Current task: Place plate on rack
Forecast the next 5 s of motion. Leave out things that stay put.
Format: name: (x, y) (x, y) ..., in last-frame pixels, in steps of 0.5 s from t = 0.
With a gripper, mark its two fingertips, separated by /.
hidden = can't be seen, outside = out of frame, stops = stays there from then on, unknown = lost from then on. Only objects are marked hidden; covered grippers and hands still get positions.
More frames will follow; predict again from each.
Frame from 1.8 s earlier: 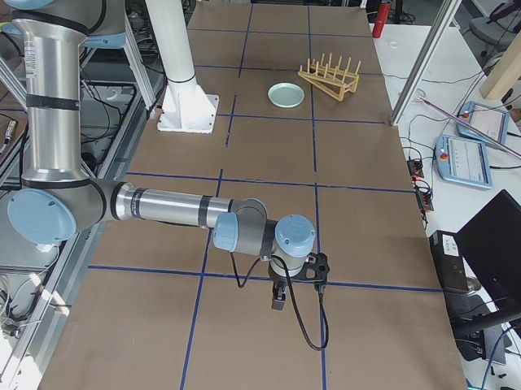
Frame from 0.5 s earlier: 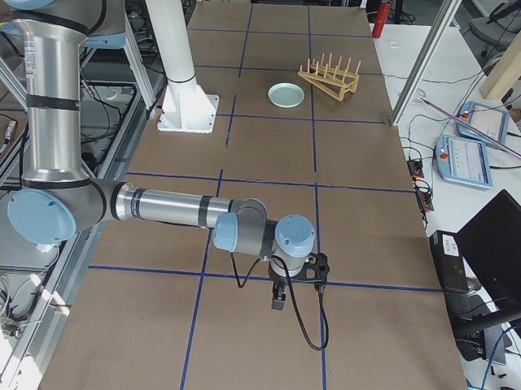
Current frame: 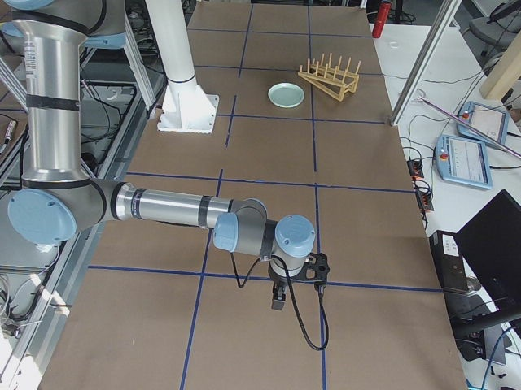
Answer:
pale green plate: (286, 95) (286, 95) (286, 95) (286, 95) (286, 95) (286, 95) (286, 95) (286, 94) (288, 83) (293, 70) (310, 47)
robot's left gripper: (308, 3)/(309, 9) (296, 31)/(298, 40) (288, 53)/(289, 64) (287, 76)/(288, 87) (286, 95)/(287, 106) (285, 101)/(286, 112) (284, 103)/(284, 113) (284, 108)/(284, 111) (284, 105)/(284, 105) (292, 74)/(292, 75) (312, 31)/(312, 32)

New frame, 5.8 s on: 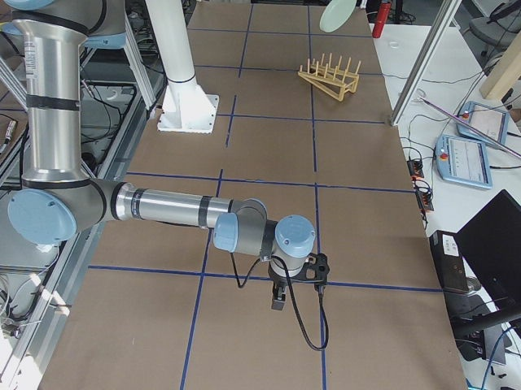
pale green plate: (338, 12) (348, 19) (357, 27) (353, 41) (351, 45) (349, 50) (348, 55) (348, 60) (348, 62) stops
robot's left gripper: outside outside (360, 12)/(361, 11) (356, 27)/(357, 27) (354, 32)/(354, 32) (354, 38)/(354, 37) (353, 43)/(353, 43) (350, 48)/(352, 44) (345, 51)/(353, 40) (345, 50)/(352, 40) (345, 43)/(347, 41)

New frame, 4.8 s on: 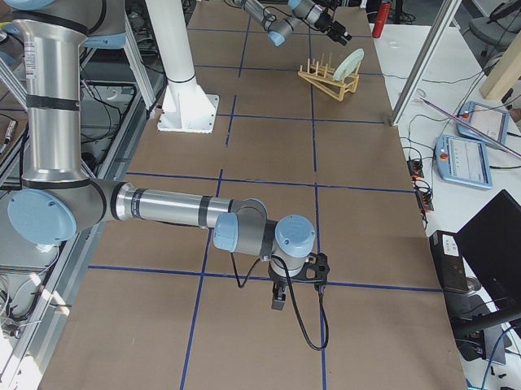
robot's left gripper: (345, 47)/(350, 43) (345, 30)/(345, 32) (347, 10)/(344, 19) (334, 12)/(330, 20) (315, 7)/(314, 13) (298, 0)/(296, 7) outside/(292, 3) stops

